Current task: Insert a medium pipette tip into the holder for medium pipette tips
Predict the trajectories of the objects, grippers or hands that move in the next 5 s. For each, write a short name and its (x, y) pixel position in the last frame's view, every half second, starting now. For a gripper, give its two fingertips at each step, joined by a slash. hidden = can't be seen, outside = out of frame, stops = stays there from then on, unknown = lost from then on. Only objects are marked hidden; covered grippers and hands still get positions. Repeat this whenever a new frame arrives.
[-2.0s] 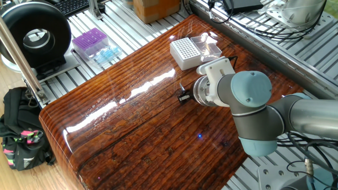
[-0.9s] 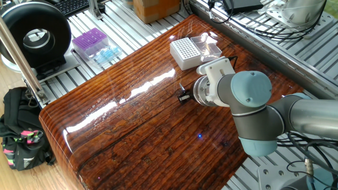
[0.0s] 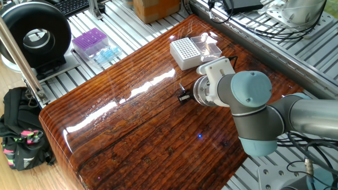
blue pipette tip: (182, 88) (182, 88) (182, 88) (182, 88) (182, 88) (182, 88) (182, 88) (183, 88) (183, 88) (183, 88) (188, 81)
gripper: (184, 93)/(188, 91) (184, 93)/(188, 91) (183, 93)/(188, 91) (183, 93)/(189, 91) (183, 94)/(189, 91) (183, 93)/(188, 91) (184, 94)/(188, 91) (189, 99)/(189, 99) (189, 89)/(189, 89) (196, 85)/(196, 85) (196, 83)/(197, 83)

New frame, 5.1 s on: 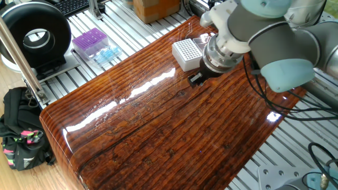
blue pipette tip: (189, 80) (190, 82) (189, 86) (189, 90) (189, 90) (191, 88) (200, 79) (207, 65) (211, 44) (212, 41) (213, 39)
gripper: (196, 83)/(196, 83) (196, 85)/(196, 85) (196, 88)/(196, 88) (196, 93)/(196, 93) (200, 91)/(200, 91) (201, 70)/(201, 70) (202, 76)/(202, 75) (212, 69)/(213, 69) (212, 43)/(212, 43) (213, 37)/(213, 36) (217, 34)/(217, 33)

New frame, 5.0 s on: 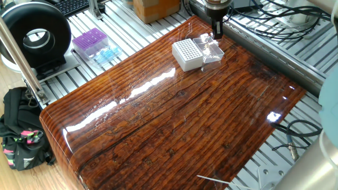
blue pipette tip: (213, 39) (213, 39) (213, 39) (214, 26) (214, 26) (198, 28) hidden hidden hidden hidden hidden
gripper: (218, 33)/(218, 33) (224, 25)/(224, 25) (216, 24)/(216, 23) (203, 28)/(203, 28) (202, 28)/(201, 28) (200, 24)/(200, 24) (189, 27)/(189, 27) (189, 32)/(188, 32) (193, 35)/(193, 35) (193, 38)/(192, 38) (190, 38)/(190, 38)

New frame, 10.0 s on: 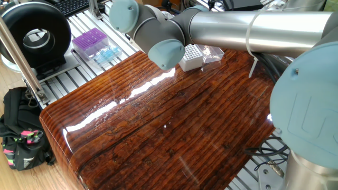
gripper: (190, 40)/(190, 40) (189, 40)/(189, 40) (189, 40)/(189, 40) (192, 43)/(188, 41) (194, 45)/(186, 41) (194, 44)/(186, 39) (195, 46)/(191, 40) (180, 47)/(181, 47) (163, 46)/(163, 46) (154, 44)/(154, 43) (151, 43)/(151, 43)

